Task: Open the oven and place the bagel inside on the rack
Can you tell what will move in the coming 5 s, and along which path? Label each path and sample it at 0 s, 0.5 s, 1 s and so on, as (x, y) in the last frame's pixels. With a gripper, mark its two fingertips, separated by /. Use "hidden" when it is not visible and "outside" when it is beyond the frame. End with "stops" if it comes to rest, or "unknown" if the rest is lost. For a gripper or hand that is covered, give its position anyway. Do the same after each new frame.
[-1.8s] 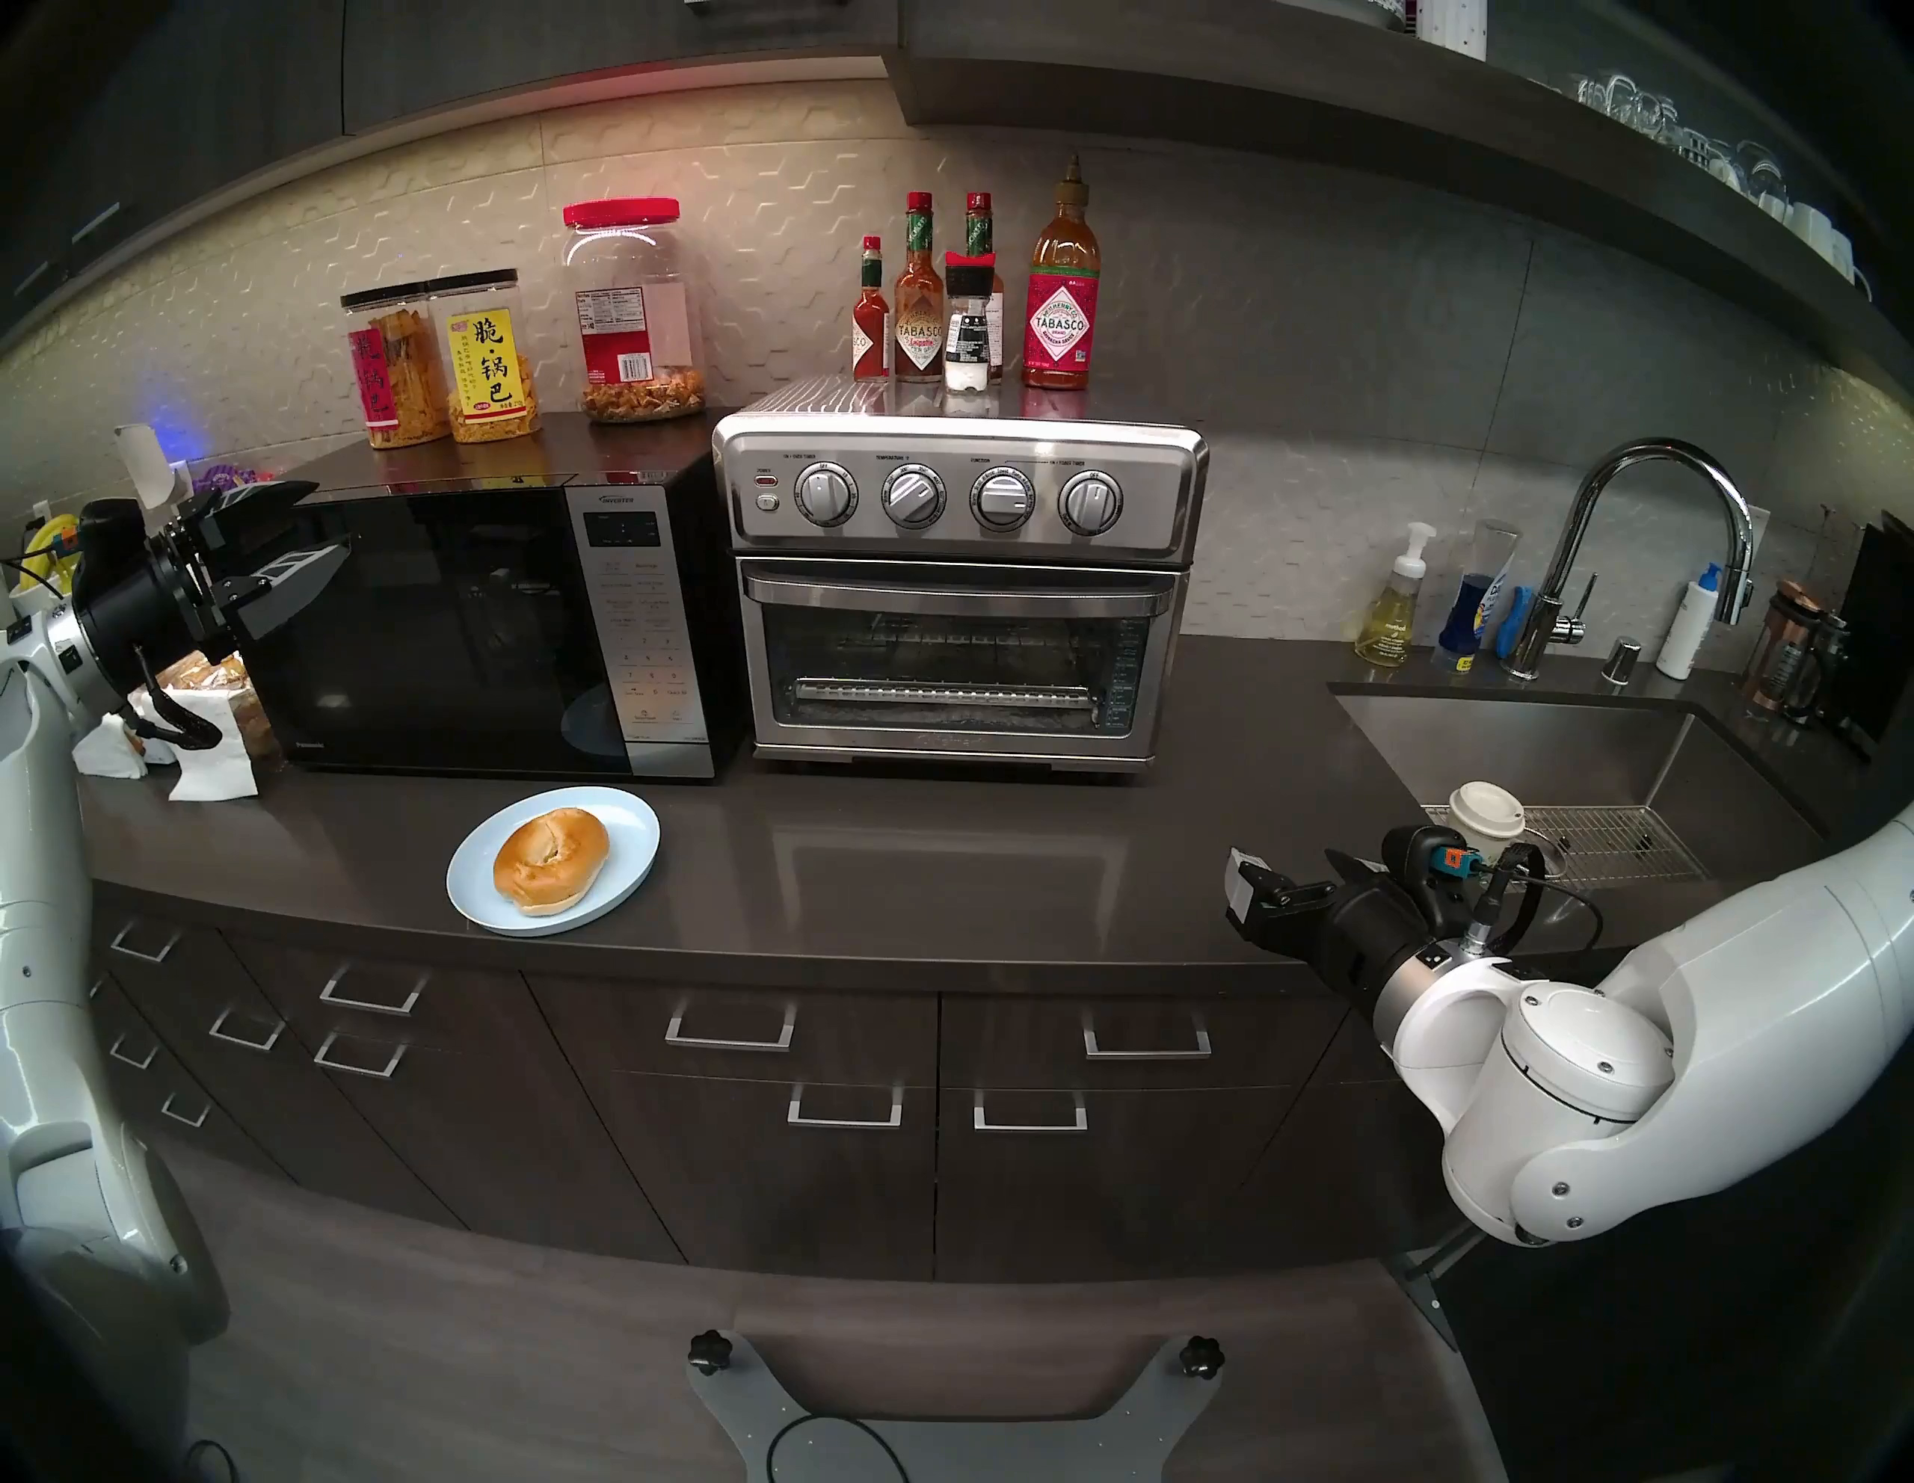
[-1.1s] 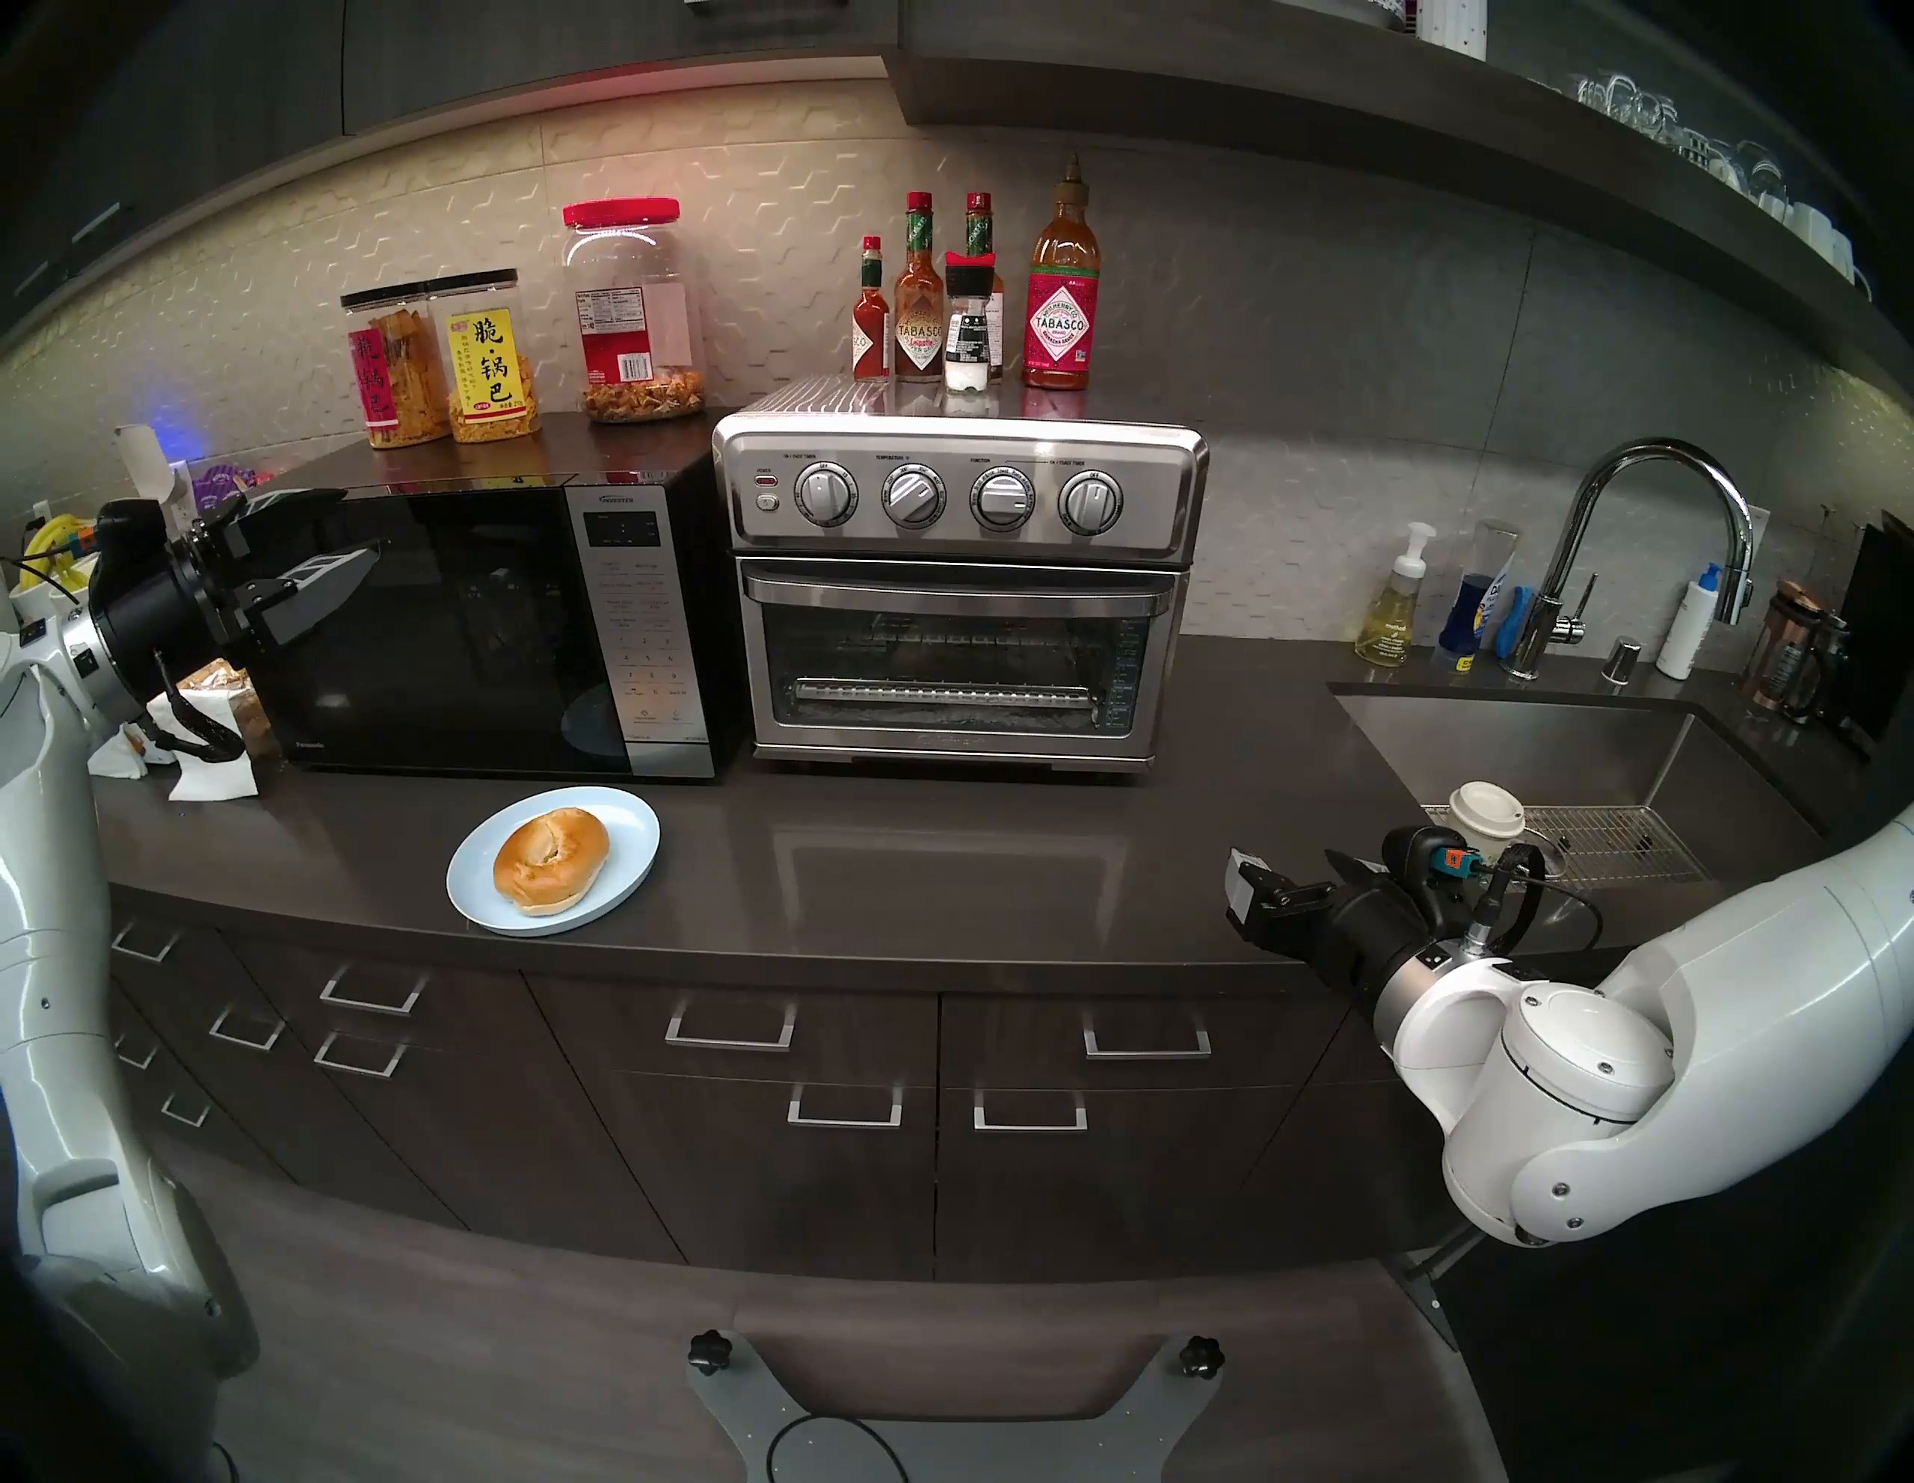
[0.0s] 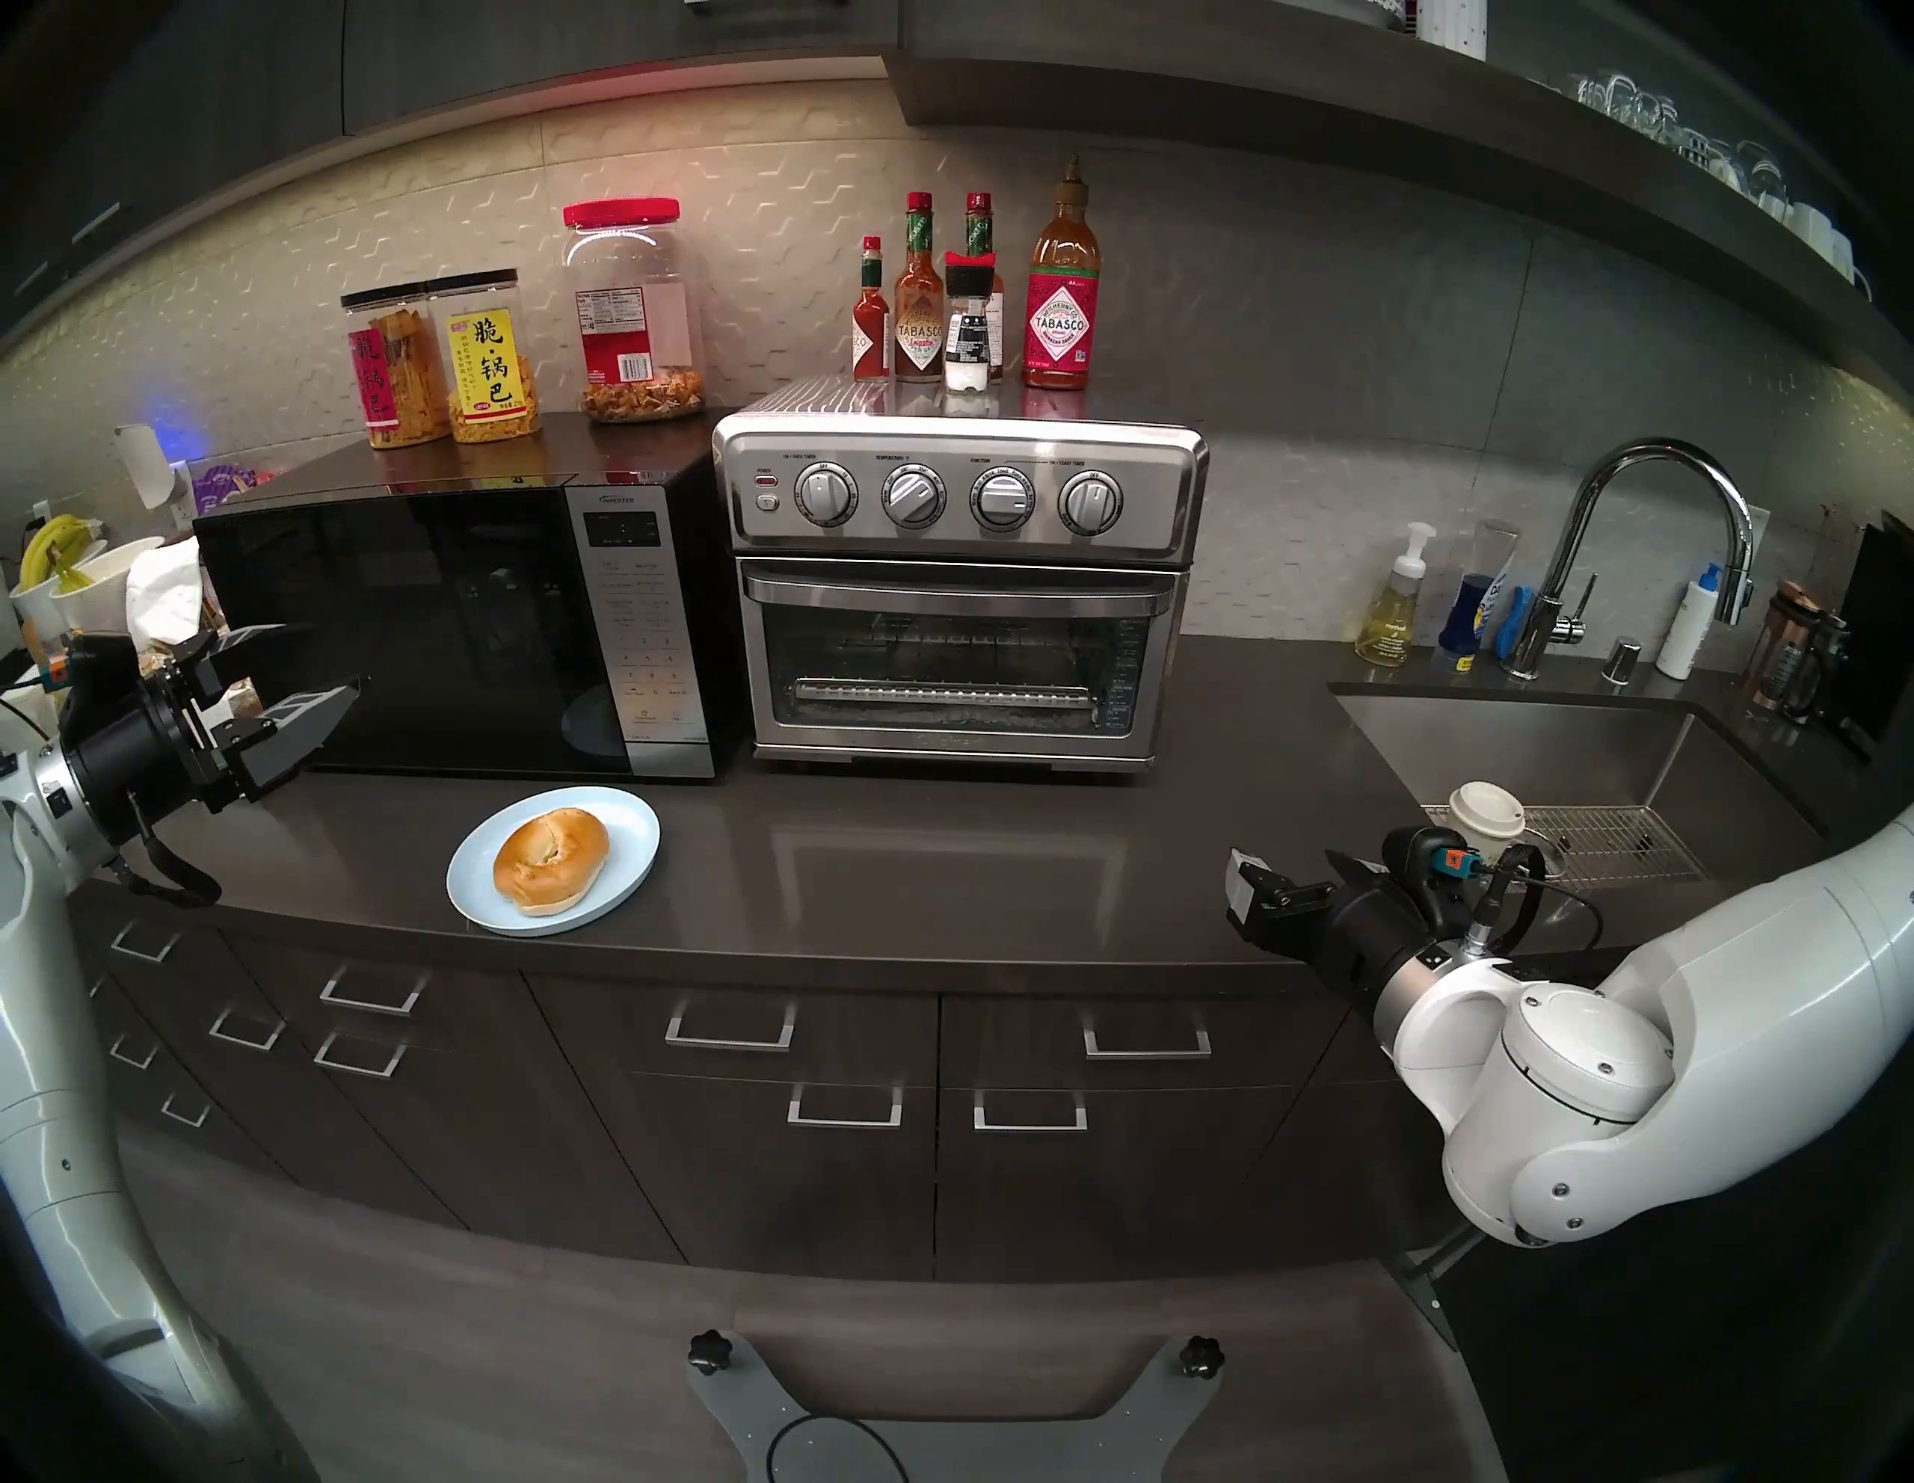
robot's right gripper: (1326, 859)/(1233, 853) (1326, 859)/(1233, 853) (1321, 861)/(1229, 855) (1305, 850)/(1217, 844) (1296, 822)/(1210, 822) (1272, 766)/(1186, 786) (1259, 717)/(1169, 747) (1283, 439)/(1179, 460) (1403, 139)/(1289, 122) (1419, 82)/(1315, 41) (1345, 89)/(1234, 77)

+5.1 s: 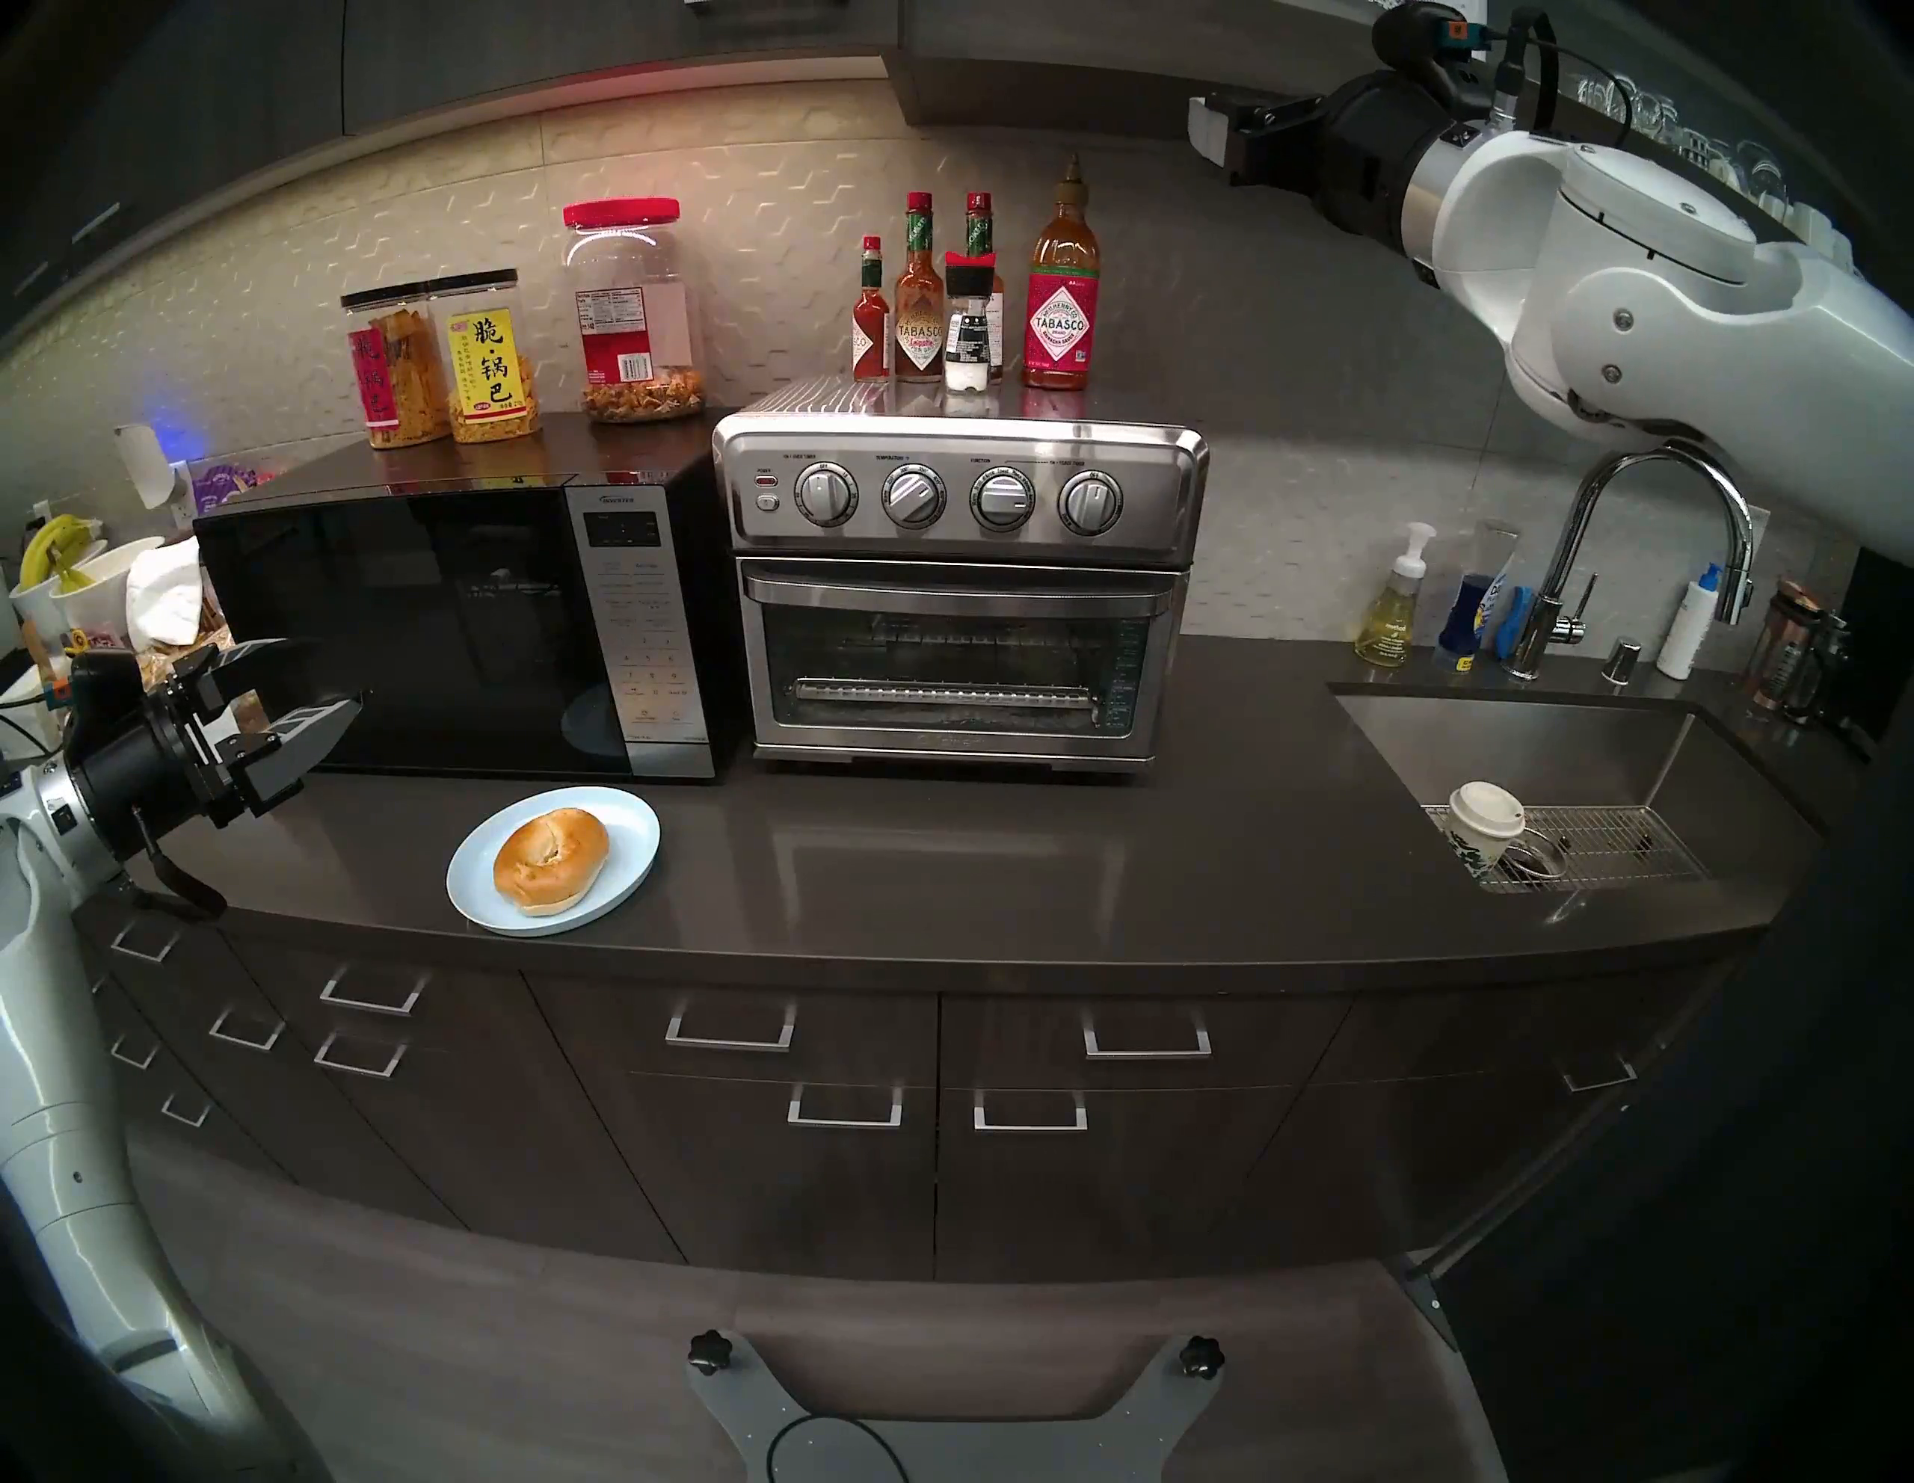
robot's right gripper: (1319, 101)/(1207, 100) (1339, 200)/(1242, 226) (1364, 236)/(1285, 284) (1305, 302)/(1231, 373) (1268, 335)/(1187, 407) (1211, 424)/(1123, 521) (1148, 516)/(1060, 622) (1075, 572)/(993, 684) (1003, 602)/(1000, 606) (994, 538)/(992, 542) (1015, 591)/(1013, 595)

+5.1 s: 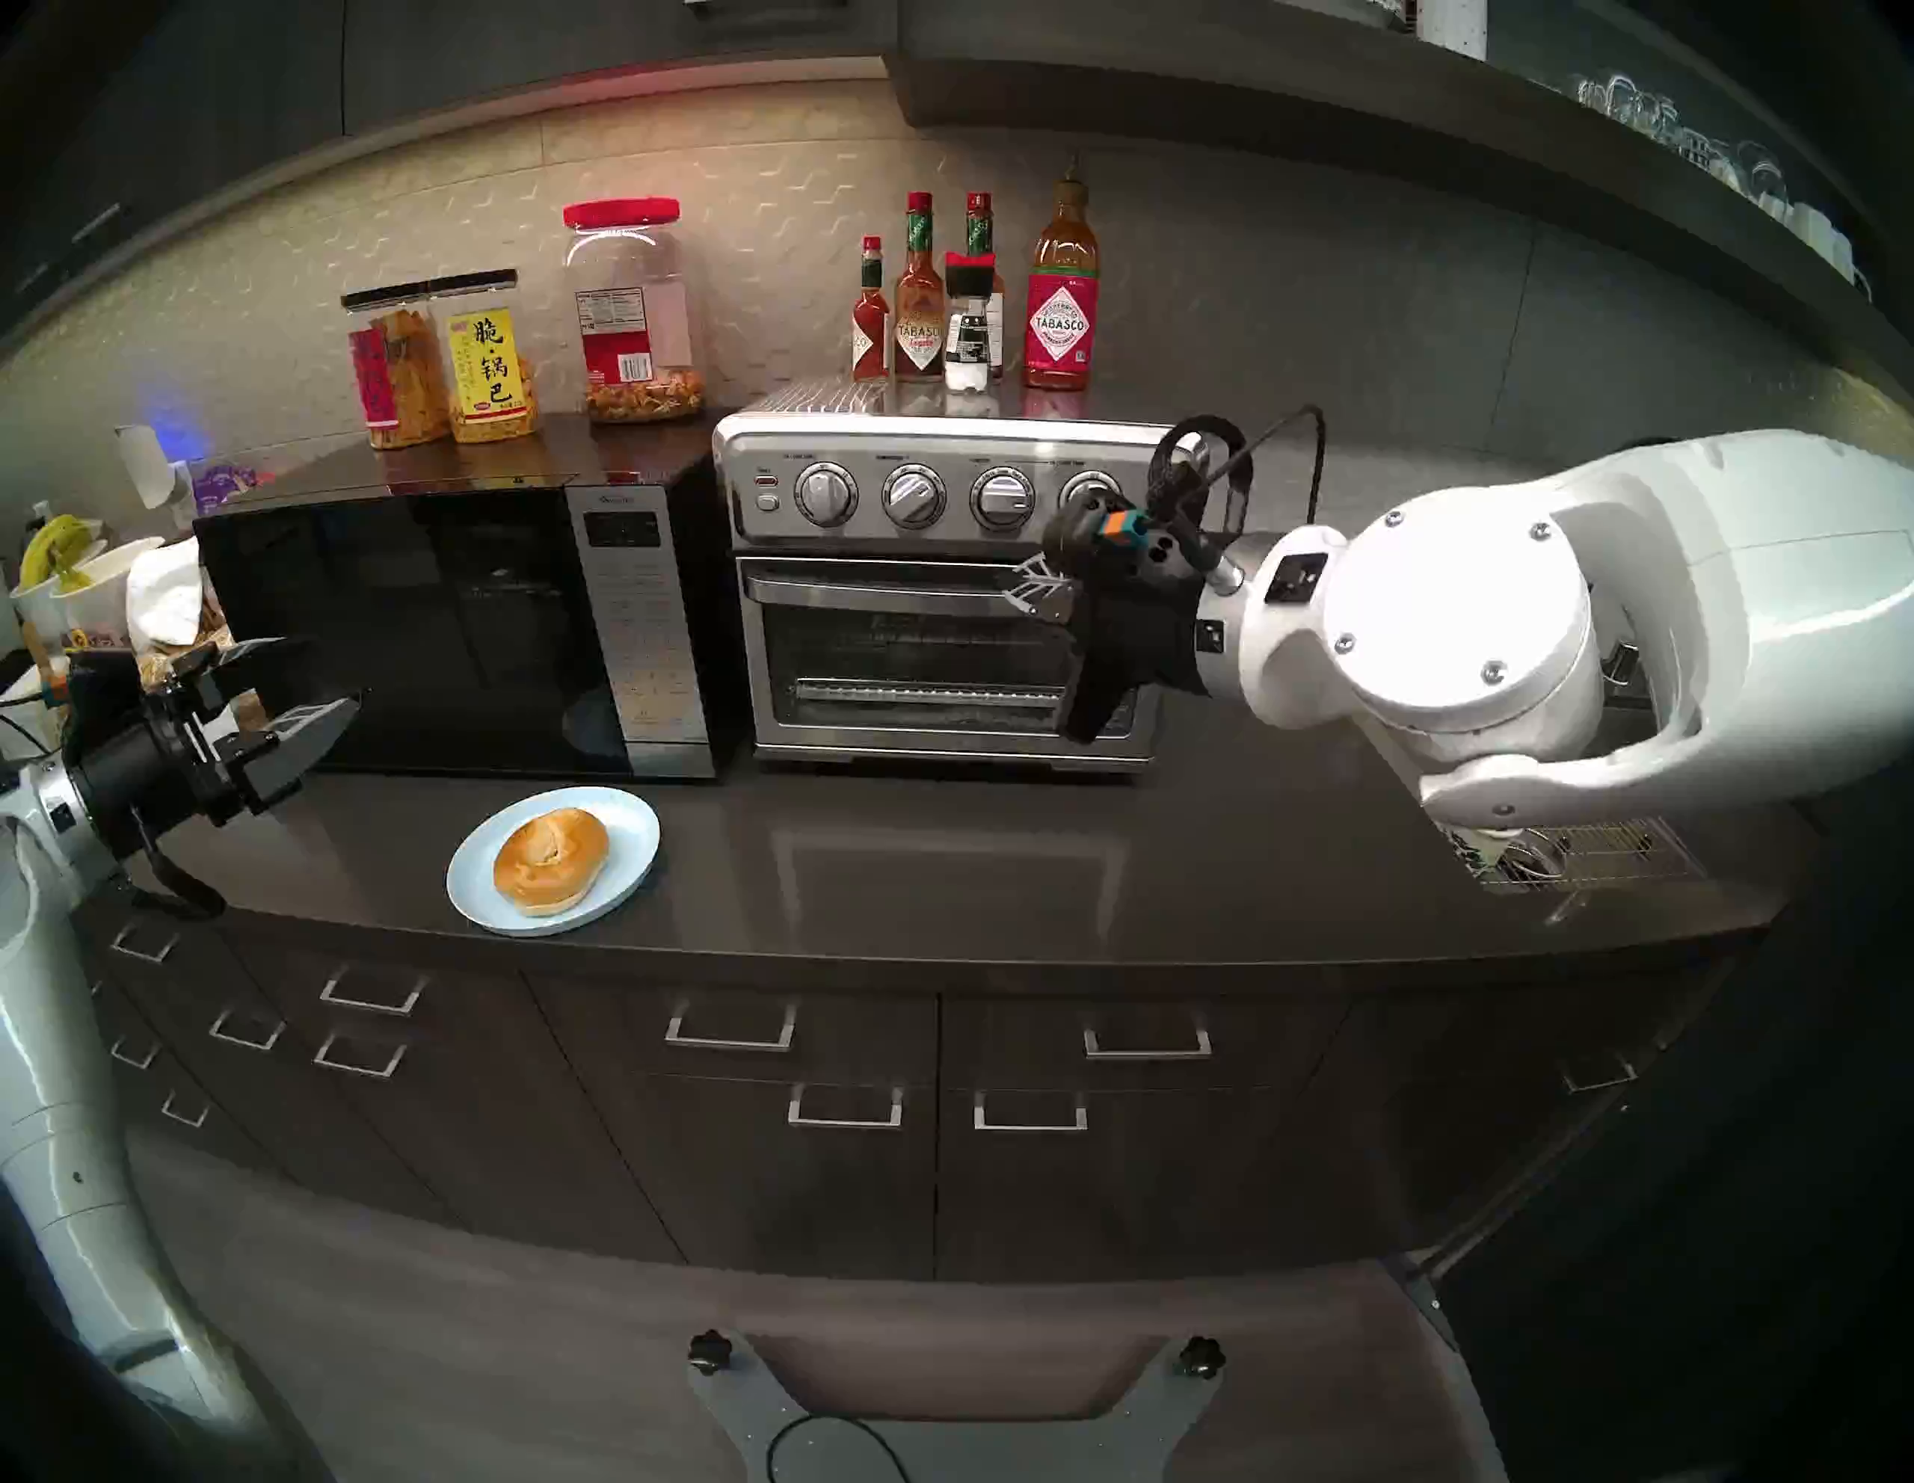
robot's right gripper: (1013, 583)/(1011, 587) (1029, 539)/(1028, 543) (1019, 523)/(1018, 528) (1016, 534)/(1015, 538) (1010, 542)/(1009, 546) (998, 556)/(998, 559) (1011, 489)/(980, 601) (1051, 452)/(1010, 570) (1065, 439)/(1022, 557) (1057, 533)/(1044, 654) (1048, 509)/(1057, 621)

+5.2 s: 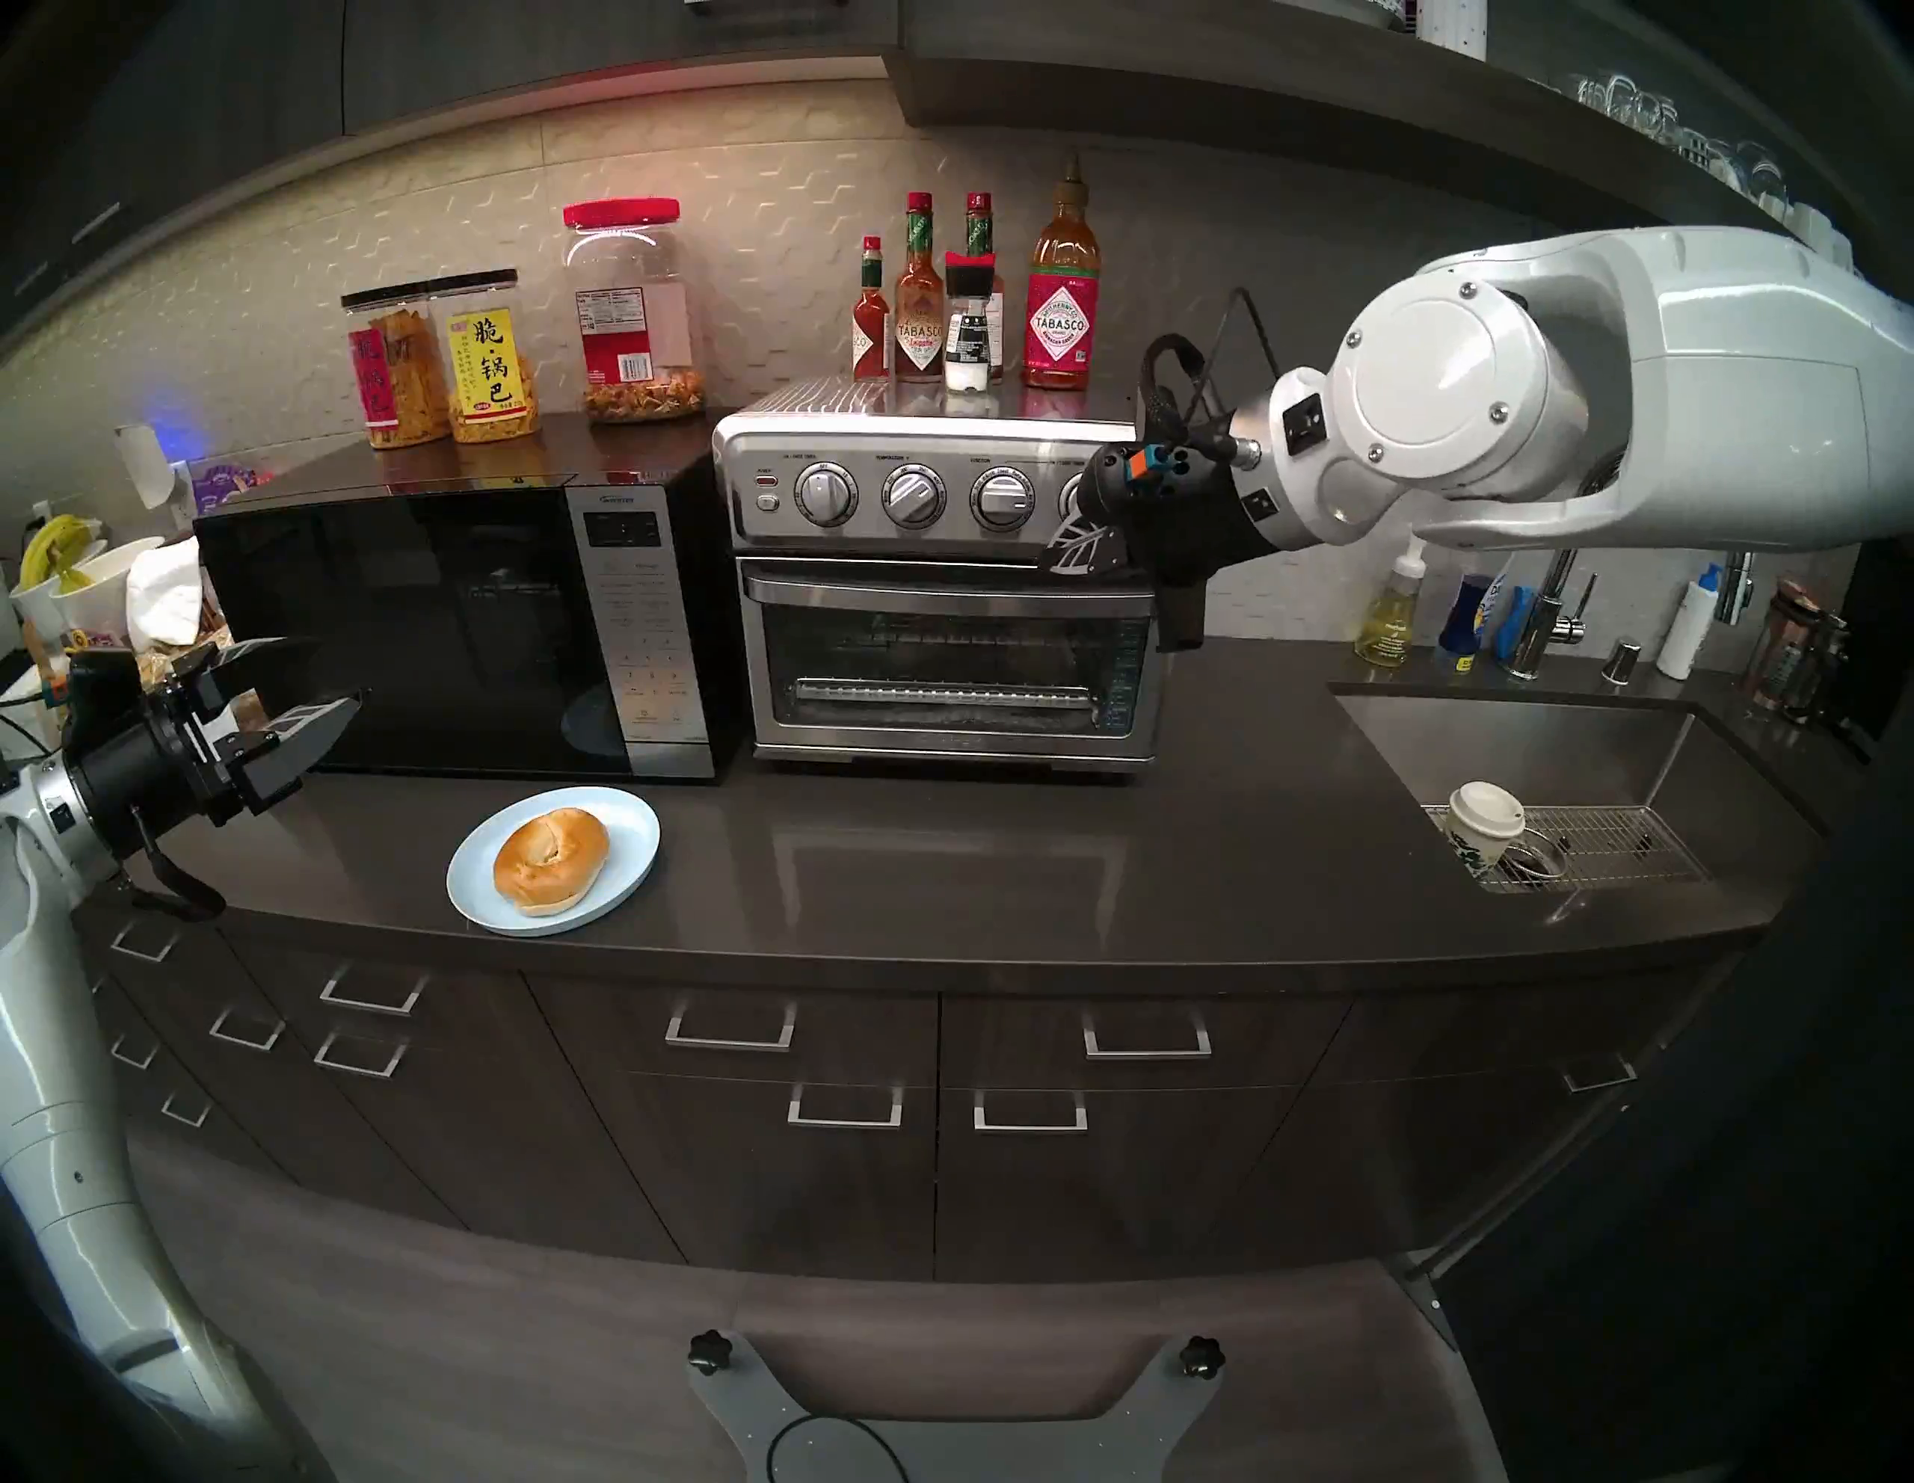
robot's right gripper: (1054, 558)/(1054, 562) (1030, 587)/(1030, 591) (1023, 587)/(1023, 591) (1014, 562)/(1013, 566) (1009, 575)/(1010, 579) (1005, 573)/(1005, 577) (1006, 592)/(1007, 595) (1007, 590)/(1007, 593) (1008, 595)/(1008, 599) (1007, 613)/(1008, 616) (1005, 640)/(1006, 643)

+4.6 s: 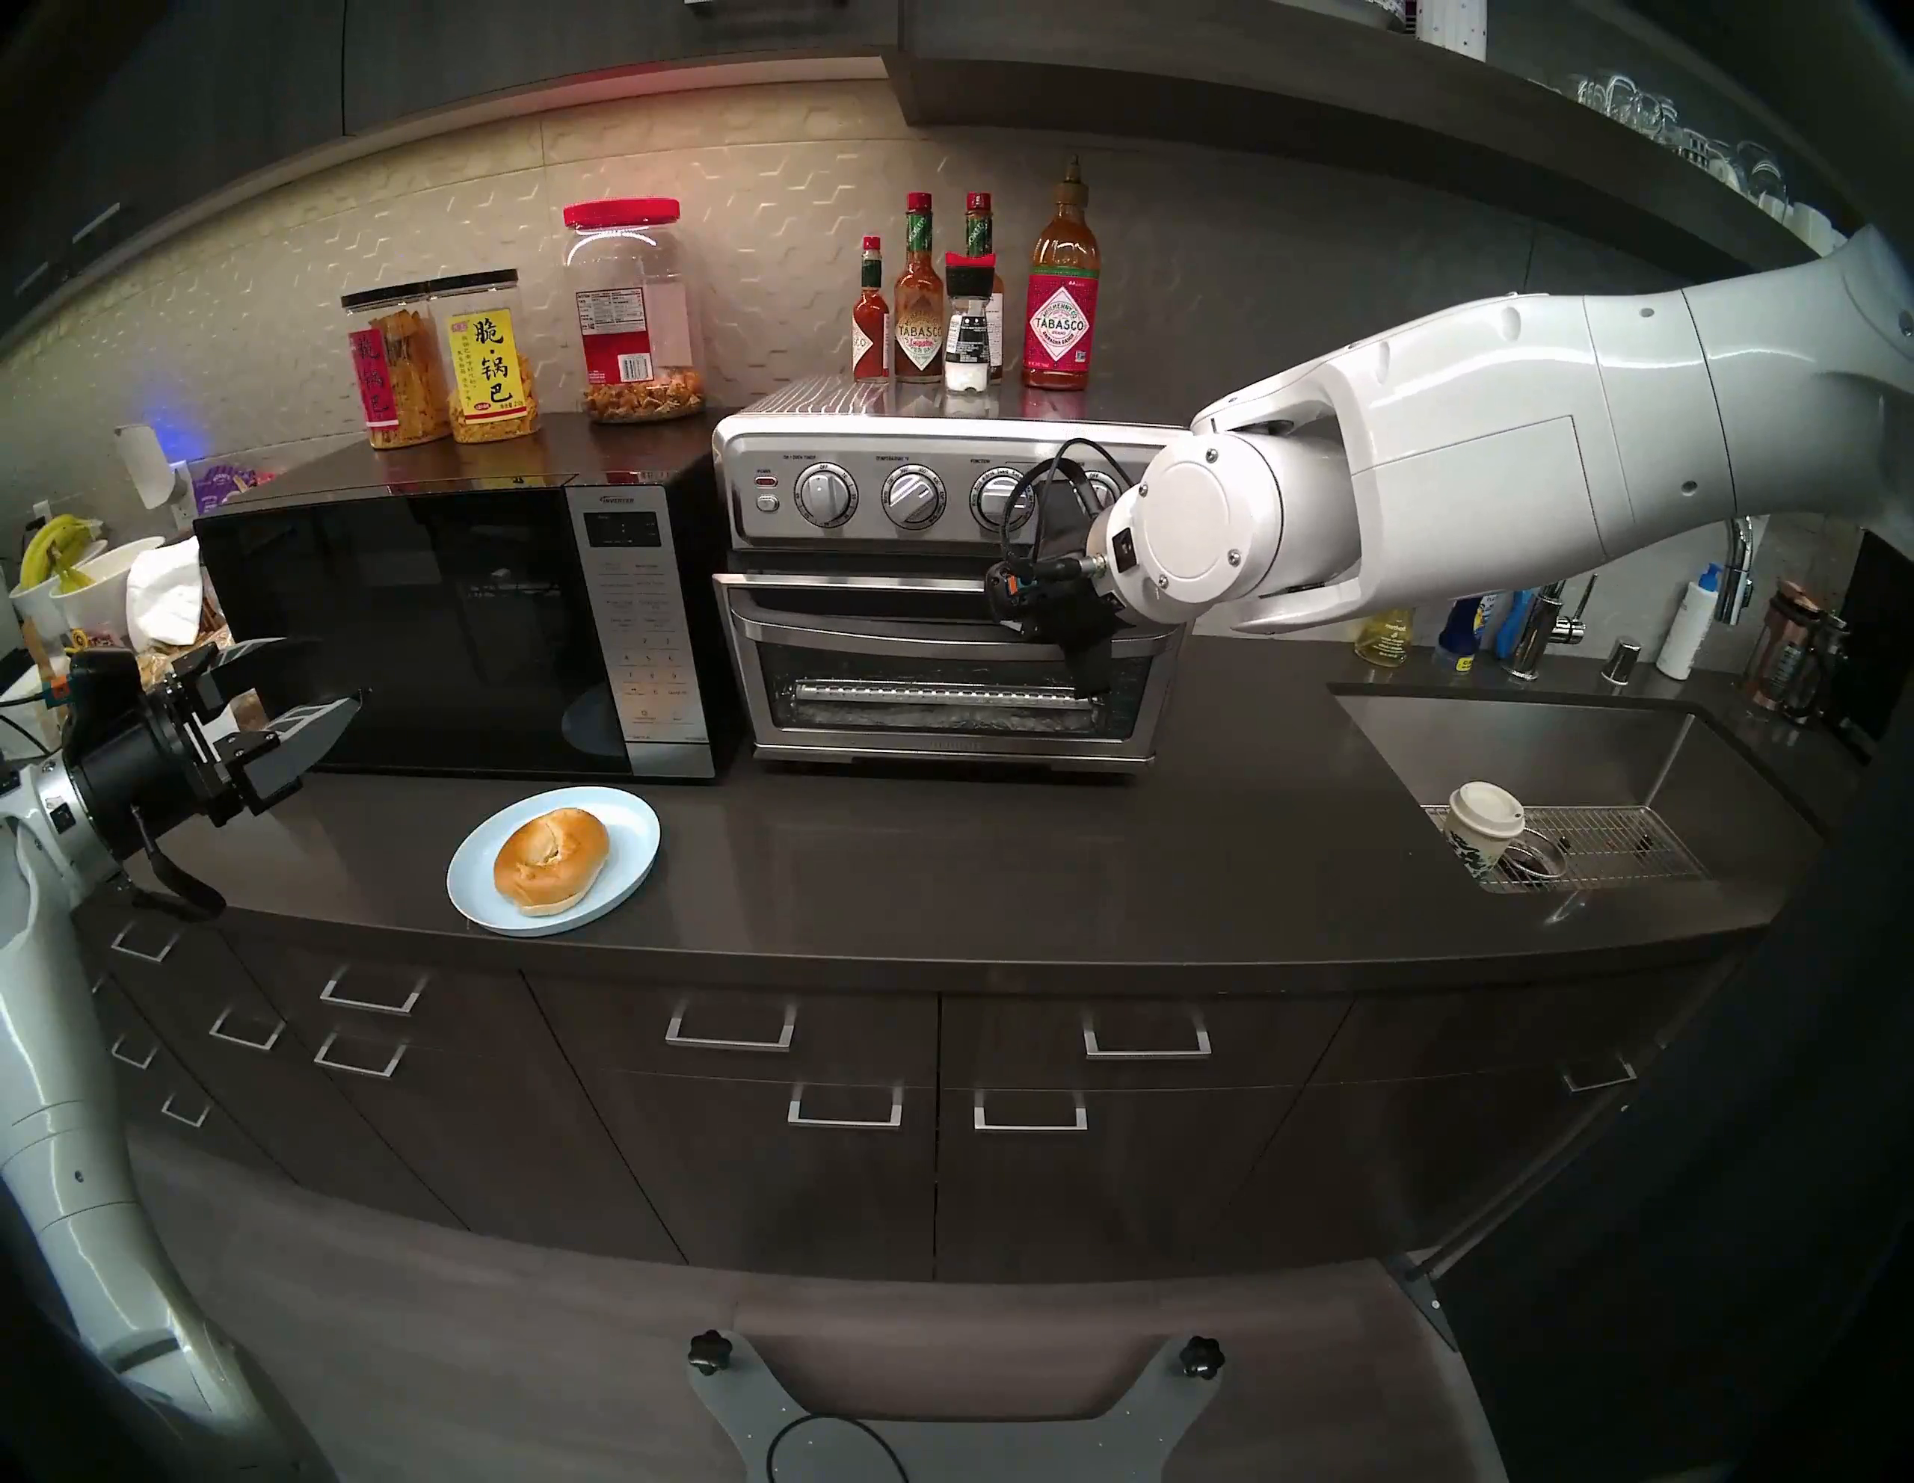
toaster oven door: (954, 667) (952, 687) (950, 727) (948, 788) (948, 809) stops
robot's right gripper: (1007, 616)/(1007, 619) (1005, 652)/(1005, 655) (999, 753)/(1000, 757) (991, 869)/(992, 872) (990, 892)/(990, 896) (1038, 889)/(1037, 893) (1157, 981)/(1157, 984) (1242, 948)/(1241, 951) (1302, 837)/(1300, 841) (1294, 783)/(1291, 787) (1309, 742)/(1306, 744)

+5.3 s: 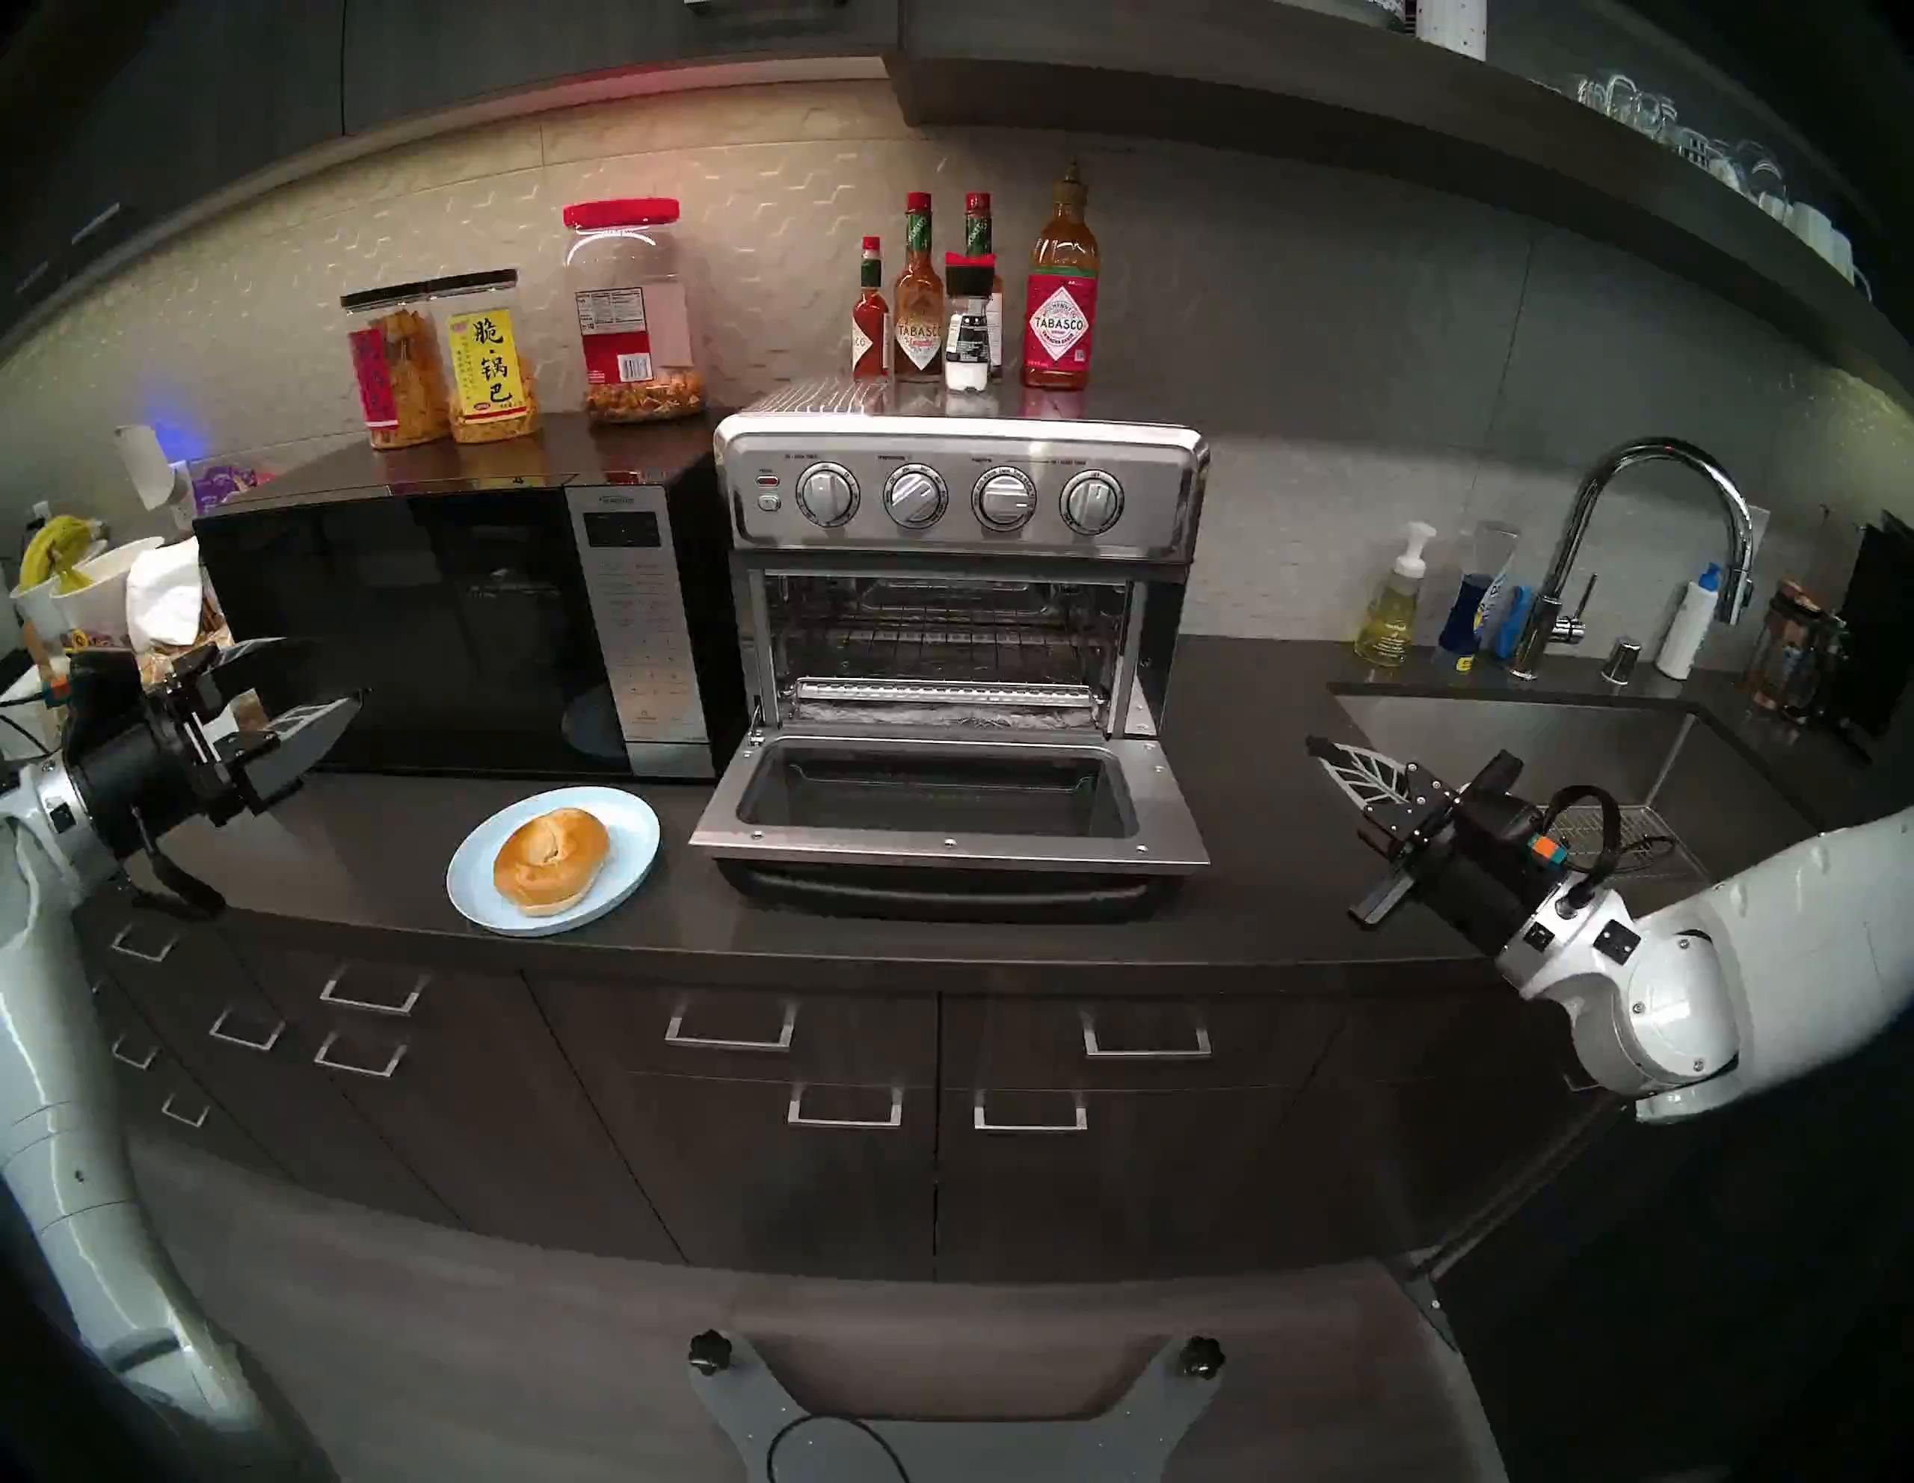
robot's left gripper: (308, 638)/(356, 686) (308, 638)/(355, 686) (308, 638)/(355, 686) (308, 638)/(355, 686) (308, 638)/(355, 686) (308, 638)/(355, 686) (308, 638)/(355, 686) (313, 636)/(360, 679) (295, 650)/(340, 693) (320, 688)/(363, 724) (347, 707)/(384, 751)

